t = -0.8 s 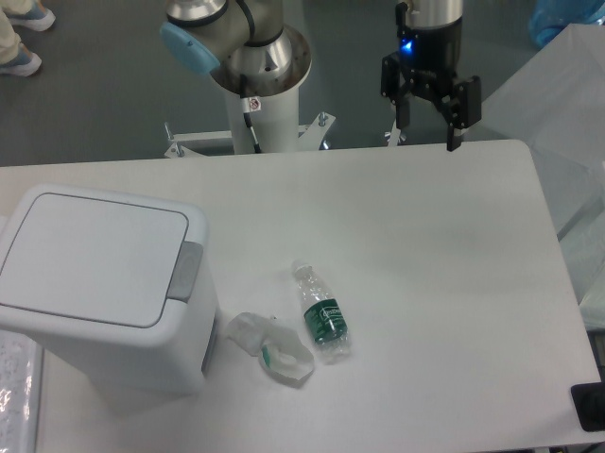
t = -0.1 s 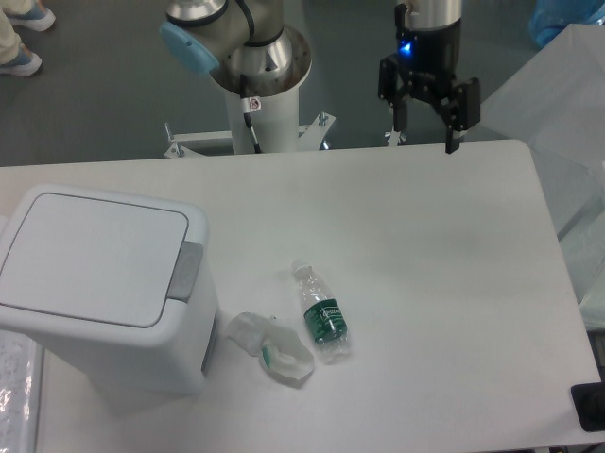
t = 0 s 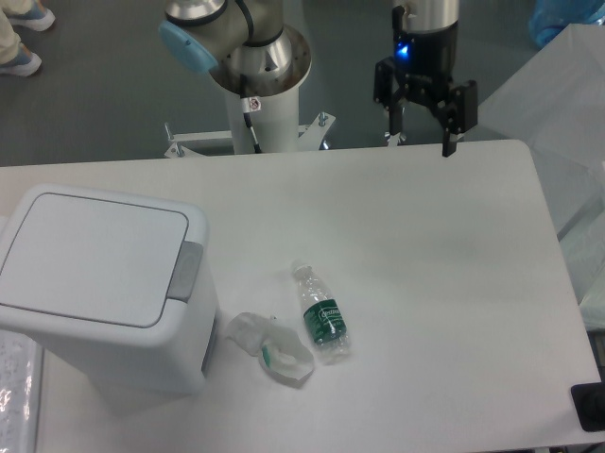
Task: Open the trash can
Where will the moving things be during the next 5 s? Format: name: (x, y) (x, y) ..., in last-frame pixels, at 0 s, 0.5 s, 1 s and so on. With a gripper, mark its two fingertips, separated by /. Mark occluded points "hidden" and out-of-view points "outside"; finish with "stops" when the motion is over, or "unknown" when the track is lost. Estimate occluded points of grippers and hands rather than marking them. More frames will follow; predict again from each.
white trash can lid: (93, 259) (93, 259) (93, 259) (93, 259) (93, 259) (93, 259) (93, 259) (81, 252) (55, 237) (29, 222) (15, 213)
gripper: (440, 173)/(391, 153) (396, 214)/(333, 201) (338, 245)/(267, 238) (291, 276)/(217, 272) (259, 307)/(185, 300) (257, 312)/(183, 305) (257, 313)/(184, 306) (257, 314)/(184, 307) (257, 315)/(185, 308) (257, 314)/(183, 307) (293, 302)/(214, 298)

